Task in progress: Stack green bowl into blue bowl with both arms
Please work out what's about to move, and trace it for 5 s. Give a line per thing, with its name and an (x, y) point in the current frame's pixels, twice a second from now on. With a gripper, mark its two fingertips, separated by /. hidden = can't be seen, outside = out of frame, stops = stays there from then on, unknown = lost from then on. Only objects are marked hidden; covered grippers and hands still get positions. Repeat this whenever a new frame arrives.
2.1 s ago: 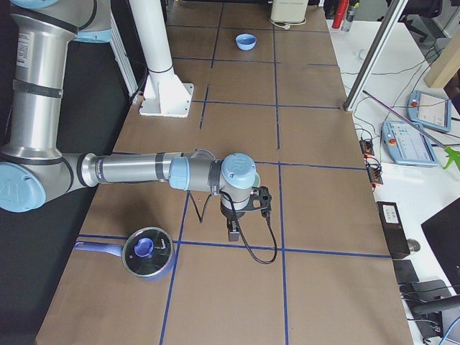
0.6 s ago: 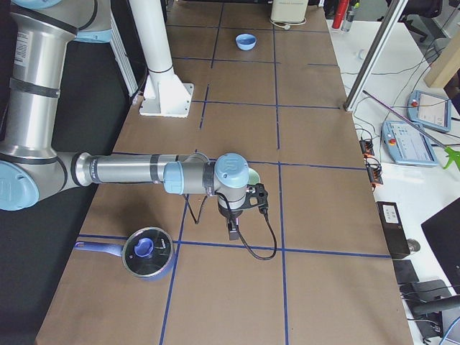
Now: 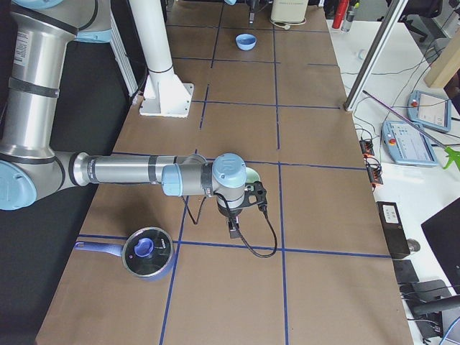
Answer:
blue bowl: (246, 42) (248, 44) (251, 47) (250, 68) (248, 89) (247, 97) stops
green bowl: (246, 181) (246, 181) (246, 181) (246, 181) (246, 181) (246, 181) (246, 181) (246, 181) (246, 181) (246, 181) (247, 168)
left gripper: (235, 238)/(235, 235) (234, 238)/(234, 235) (234, 238)/(234, 235) (235, 237)/(235, 234) (236, 236)/(236, 233) (236, 236)/(236, 233) (236, 235)/(236, 232) (237, 231)/(237, 227) (237, 218)/(237, 208) (239, 212)/(239, 199) (242, 197)/(243, 184)
right gripper: (251, 24)/(251, 21) (251, 34)/(251, 31) (251, 44)/(251, 42) (249, 67)/(249, 65) (246, 87)/(246, 85) (246, 95)/(246, 93) (247, 96)/(247, 93) (250, 94)/(250, 91) (255, 86)/(254, 81) (258, 81)/(256, 76) (259, 78)/(257, 72)

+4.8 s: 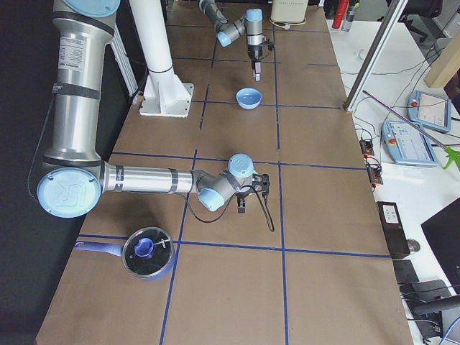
green bowl: (246, 181) (249, 148) (251, 114) (253, 87) (252, 90) (250, 94) stops
left gripper: (241, 213)/(241, 198) (244, 173)/(244, 161) (247, 133)/(247, 124) (248, 101)/(249, 93) (246, 104)/(247, 95) (243, 107)/(244, 98) (244, 120)/(245, 110) (252, 152)/(252, 141) (258, 186)/(257, 178) (262, 222)/(262, 217) (263, 248)/(262, 245)
right gripper: (258, 80)/(257, 75) (259, 73)/(258, 68) (261, 66)/(259, 61) (262, 59)/(260, 54) (261, 58)/(260, 53) (261, 57)/(259, 52) (261, 55)/(260, 50) (263, 51)/(262, 46) outside outside outside

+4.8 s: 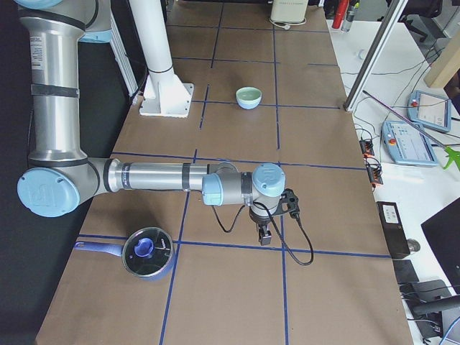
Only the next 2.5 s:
left gripper: (265, 244)/(264, 241) (259, 253)/(259, 250) (257, 256)/(257, 254) (256, 258)/(256, 255) stops

